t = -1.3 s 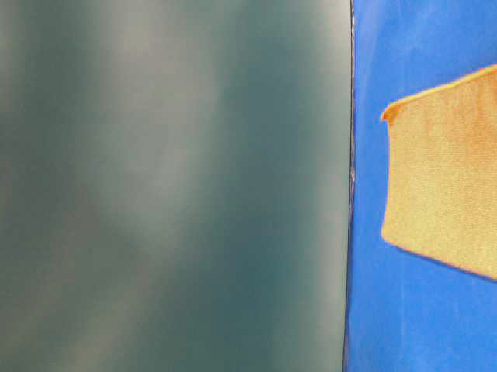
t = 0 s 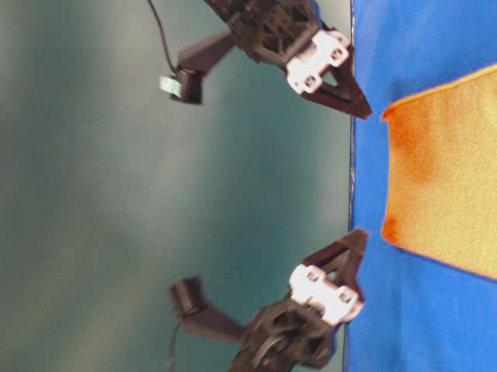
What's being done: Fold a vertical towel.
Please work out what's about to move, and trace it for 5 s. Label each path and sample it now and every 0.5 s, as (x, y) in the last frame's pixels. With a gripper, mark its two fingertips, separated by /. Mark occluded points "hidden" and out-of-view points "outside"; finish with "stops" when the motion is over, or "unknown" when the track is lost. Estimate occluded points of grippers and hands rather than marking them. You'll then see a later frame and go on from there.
orange-yellow towel: (446, 174) (446, 173) (446, 173) (436, 166) (419, 164) (407, 166) (426, 162) (459, 157) stops
left gripper: (360, 229)/(367, 234) (386, 226)/(392, 230) (392, 227)/(398, 231) (364, 216)/(370, 221) (324, 217)/(330, 222) (317, 234)/(324, 239) (384, 245)/(392, 251) (478, 248)/(487, 255) (483, 249)/(494, 270) (422, 269)/(444, 310) outside
right gripper: (365, 118)/(370, 112) (387, 117)/(392, 112) (392, 118)/(397, 113) (365, 117)/(370, 112) (324, 120)/(329, 115) (311, 102)/(316, 96) (354, 84)/(360, 77) (435, 73)/(442, 65) (460, 68)/(477, 58) (422, 54)/(447, 36) outside

